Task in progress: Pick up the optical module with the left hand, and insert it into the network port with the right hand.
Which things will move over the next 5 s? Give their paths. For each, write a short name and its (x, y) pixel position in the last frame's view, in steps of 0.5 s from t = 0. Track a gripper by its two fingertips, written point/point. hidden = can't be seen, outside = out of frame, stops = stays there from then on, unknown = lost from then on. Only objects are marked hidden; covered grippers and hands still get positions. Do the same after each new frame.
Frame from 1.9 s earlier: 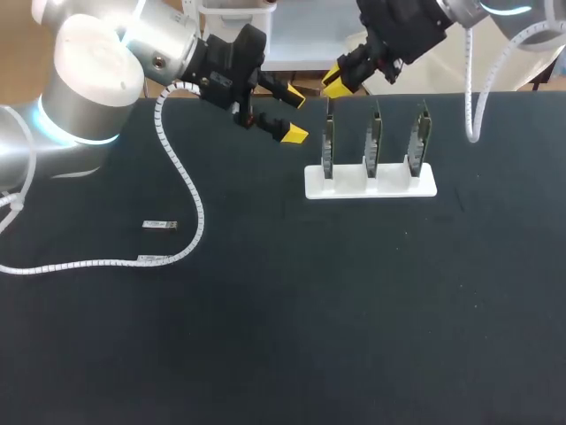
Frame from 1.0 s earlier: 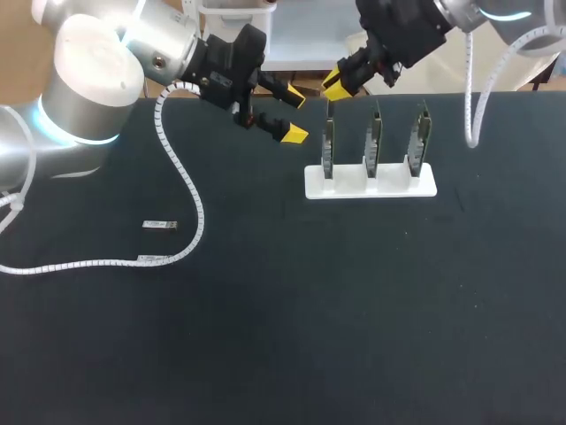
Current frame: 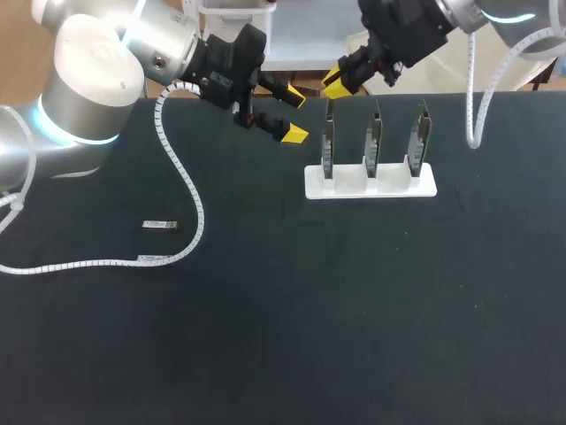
silver optical module: (331, 101) (332, 103) (332, 107) (332, 110) (332, 113) (330, 120) stops
robot's right gripper: (328, 91)/(327, 86) (328, 94)/(327, 88) (329, 97)/(328, 92) (330, 102)/(329, 97) (330, 105)/(329, 99) (330, 108)/(330, 89) (360, 104)/(359, 76) (370, 100)/(369, 84) (366, 91)/(366, 91) (346, 94)/(346, 93) (332, 98)/(332, 98)

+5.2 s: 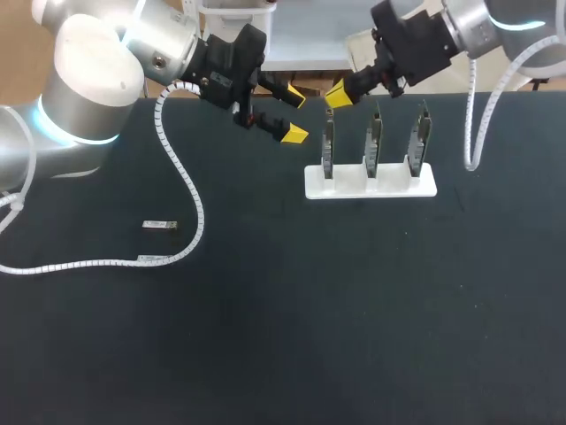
robot's right gripper: (329, 100)/(329, 100) (327, 104)/(327, 103) (327, 106)/(327, 106) (327, 105)/(327, 105) (353, 76)/(353, 76) (394, 90)/(394, 90) (403, 100)/(403, 100) (399, 103)/(399, 103) (398, 104)/(398, 104) (398, 109)/(396, 101) (401, 119)/(395, 94)

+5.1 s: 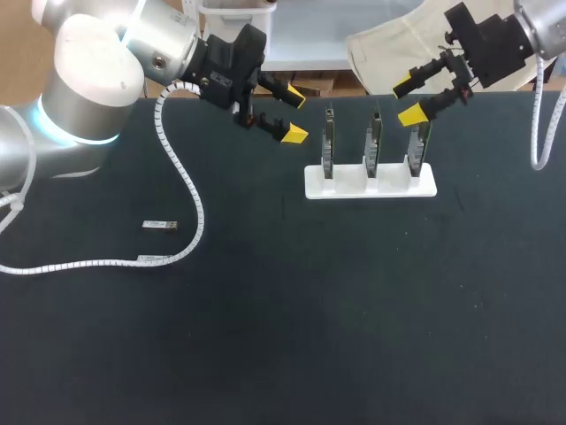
robot's left gripper: (301, 104)/(303, 136) (282, 102)/(281, 137) (204, 118)/(198, 157) (160, 170)/(156, 209) (148, 174)/(147, 217) (165, 197)/(152, 240) (165, 207)/(154, 248) (150, 203)/(139, 245) (151, 201)/(138, 242) (157, 201)/(147, 241) (158, 200)/(150, 239)

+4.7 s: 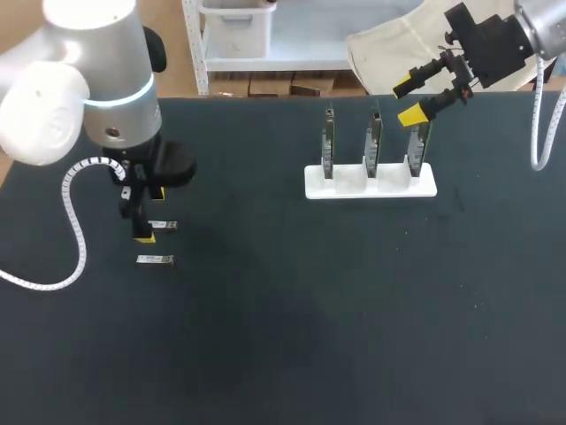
silver optical module: (160, 226) (160, 226) (160, 226) (160, 226) (160, 226) (160, 226) (160, 226) (162, 225) (180, 189) (208, 144) (233, 125)
robot's left gripper: (157, 200)/(148, 239) (160, 201)/(152, 239) (163, 206)/(155, 244) (155, 206)/(147, 244) (158, 210)/(149, 248) (155, 210)/(147, 248) (154, 213)/(147, 245) (149, 226)/(148, 232) (168, 204)/(167, 209) (182, 156)/(181, 162) (179, 160)/(178, 166)

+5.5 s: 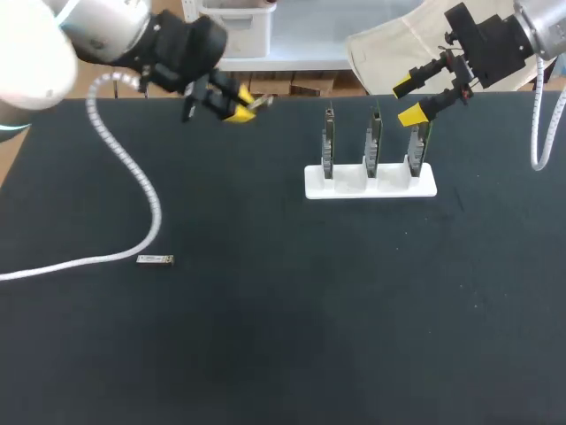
silver optical module: (257, 105) (284, 88) (311, 71) (338, 53) (364, 56) (371, 58) (378, 69) (383, 79) (383, 81) stops
robot's left gripper: (248, 110)/(246, 117) (291, 80)/(290, 87) (288, 80)/(287, 88) (335, 58)/(335, 65) (362, 62)/(362, 69) (369, 65)/(368, 72) (376, 79)/(375, 84) (381, 90)/(381, 95) (381, 91)/(381, 97) (385, 96)/(385, 101) (387, 94)/(387, 98)

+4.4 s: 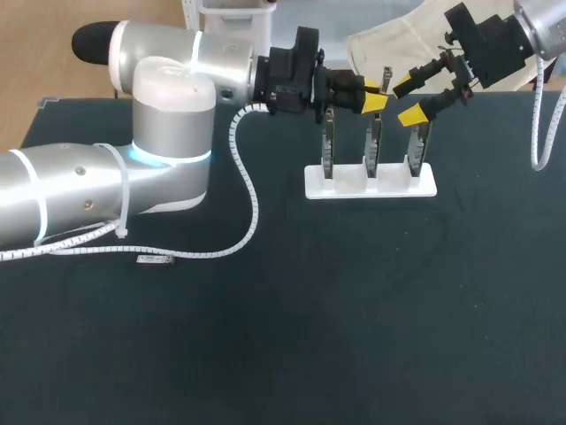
robot's right gripper: (401, 119)/(395, 94) (401, 119)/(395, 94) (401, 119)/(395, 94) (401, 119)/(395, 94) (401, 119)/(395, 94) (401, 119)/(395, 94) (406, 100)/(402, 73) (400, 88)/(394, 59) (394, 93)/(385, 64) (389, 94)/(380, 64) (386, 87)/(380, 68)

